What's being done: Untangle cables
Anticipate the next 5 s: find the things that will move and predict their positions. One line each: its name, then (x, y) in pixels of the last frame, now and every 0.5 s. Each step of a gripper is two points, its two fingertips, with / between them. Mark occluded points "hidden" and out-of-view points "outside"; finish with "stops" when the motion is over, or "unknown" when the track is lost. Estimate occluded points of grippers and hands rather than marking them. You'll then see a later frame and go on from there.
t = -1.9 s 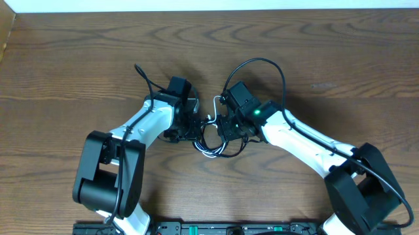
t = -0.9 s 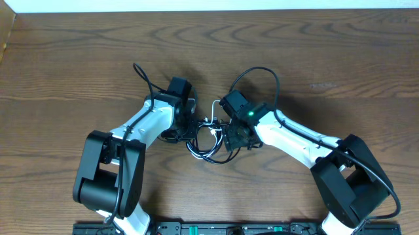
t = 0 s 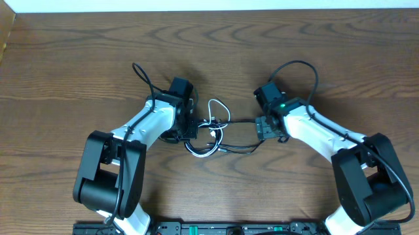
black cable: (219, 135) (219, 135) (219, 138) (222, 142) (229, 136) (235, 132) (236, 137) (236, 143) (236, 146) (233, 147) (230, 146)
robot's right gripper: (267, 131)/(295, 128) (260, 130)/(288, 126) (252, 138)/(277, 131) (257, 150)/(283, 143) (287, 136)/(316, 132) (281, 127)/(308, 126) (241, 111)/(264, 109) (231, 118)/(255, 112) (231, 121)/(255, 113) (243, 128)/(270, 119) (280, 126)/(308, 118)

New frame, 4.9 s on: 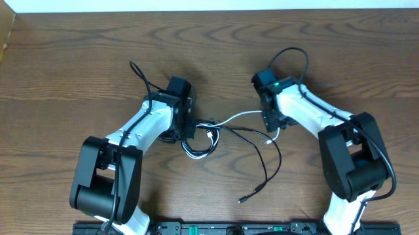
black cable: (230, 146) (230, 146) (230, 146) (230, 146) (230, 146) (228, 145) (228, 145) (227, 144) (226, 145) (226, 142) (218, 136)
white cable: (215, 134) (212, 133) (209, 131) (208, 131) (207, 130) (204, 129) (203, 128) (202, 128) (201, 129) (199, 128) (195, 127)
robot's left gripper: (183, 136)/(184, 136) (183, 136)/(184, 136) (179, 135)/(191, 136) (174, 133)/(187, 132) (176, 134)/(185, 133) (174, 133)/(183, 132) (176, 127)/(184, 127) (173, 130)/(181, 129) (172, 137)/(180, 136) (170, 139)/(178, 137) (166, 140)/(174, 138)
robot's right gripper: (279, 126)/(307, 118) (283, 130)/(308, 123) (265, 132)/(294, 127) (228, 134)/(251, 129) (216, 143)/(238, 137) (211, 142)/(233, 135) (211, 143)/(235, 135) (213, 143)/(236, 134) (207, 145)/(229, 136) (212, 138)/(235, 130) (222, 132)/(245, 126)

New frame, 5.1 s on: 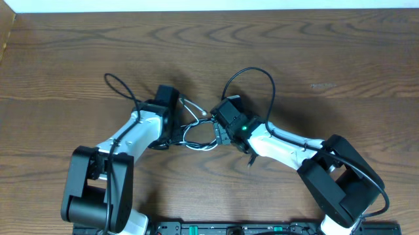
black cable: (216, 135) (215, 133) (199, 132) (190, 130) (190, 127) (192, 125) (192, 125) (192, 125) (184, 124) (153, 122) (136, 123)
white cable: (194, 127) (192, 128) (186, 132) (184, 135) (190, 141) (197, 145) (197, 145) (197, 145) (195, 141) stops
robot's left gripper: (162, 141)/(171, 139) (159, 142)/(167, 140) (130, 151)/(142, 143) (122, 158)/(130, 147) (114, 162)/(120, 149) (137, 148)/(145, 137) (157, 119)/(172, 116) (151, 117)/(167, 115) (137, 120)/(145, 118) (109, 133)/(116, 128) (115, 135)/(123, 128)
robot's right gripper: (223, 131)/(246, 126) (223, 129)/(246, 124) (223, 129)/(246, 124) (224, 129)/(248, 124) (233, 126)/(257, 122) stops

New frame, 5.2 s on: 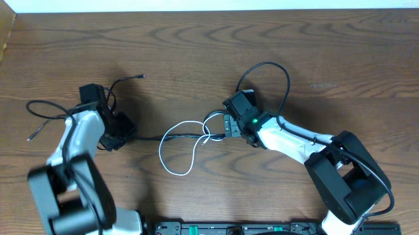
white cable: (194, 140) (194, 140) (194, 140) (194, 140) (194, 139) (189, 136) (184, 135) (179, 137) (181, 138) (187, 139) (188, 139)
robot's left gripper: (126, 140)/(134, 132) (147, 144)/(163, 136) (160, 135)/(176, 131) (163, 132)/(173, 130) (164, 129)/(173, 127) (151, 133)/(158, 131) (122, 146)/(128, 141) (117, 151)/(125, 142) (128, 146)/(137, 136) (144, 146)/(154, 136) (173, 152)/(184, 143)
robot's right gripper: (231, 124)/(257, 121) (231, 124)/(257, 121) (231, 124)/(257, 121) (231, 124)/(257, 121) (231, 124)/(257, 121) (231, 124)/(257, 121) (231, 125)/(257, 121) (231, 125)/(257, 121) (231, 128)/(257, 123) (225, 132)/(253, 126) (231, 124)/(257, 118)

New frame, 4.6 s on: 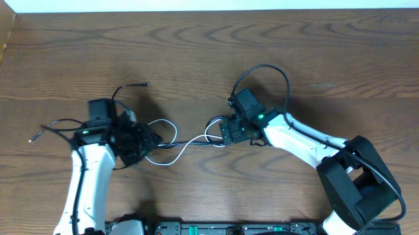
black cable: (137, 131) (138, 130) (139, 130) (139, 130) (148, 118) (162, 104) (170, 95) (170, 95) (170, 95) (170, 95) (165, 99)
white cable: (188, 140) (189, 139) (189, 138) (188, 135) (189, 129) (190, 122) (191, 118) (191, 118) (191, 118) (192, 118) (187, 121)
robot's left gripper: (151, 148)/(161, 139) (177, 150)/(188, 140) (193, 148)/(203, 138) (195, 146)/(202, 139) (198, 137)/(199, 136) (193, 119)/(194, 119) (189, 116)/(198, 117) (186, 121)/(196, 121) (184, 123)/(195, 122) (187, 120)/(197, 118) (177, 125)/(188, 123)
robot's right gripper: (224, 134)/(251, 127) (231, 124)/(257, 118) (229, 123)/(254, 113) (228, 123)/(254, 113) (229, 123)/(254, 113) (224, 127)/(248, 116) (216, 134)/(237, 126) (221, 136)/(245, 126) (223, 137)/(249, 127) stops

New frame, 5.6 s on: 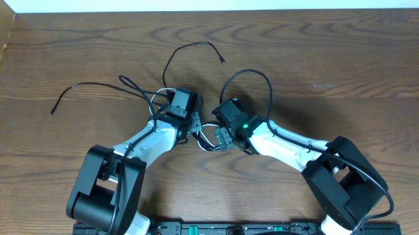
black cable: (165, 99) (164, 102) (164, 103) (165, 102) (167, 100) (167, 100) (168, 101) (168, 101) (169, 105) stops
white cable: (188, 119) (194, 123) (196, 124) (198, 122) (200, 120) (200, 121) (200, 121) (199, 122) (197, 122) (191, 121) (191, 121)
robot's left gripper: (186, 122)/(193, 120) (172, 130)/(178, 129) (169, 129)/(175, 128) (169, 129)/(174, 127) (169, 129)/(175, 127) (166, 129)/(171, 127) (164, 129)/(170, 127) (166, 127)/(172, 126) (163, 122)/(185, 118) (199, 123)/(221, 124) (204, 117)/(221, 118)
robot's right gripper: (223, 136)/(249, 127) (233, 129)/(259, 121) (233, 128)/(260, 118) (236, 122)/(263, 111) (242, 118)/(269, 108) (245, 118)/(271, 107) (244, 118)/(271, 107) stops

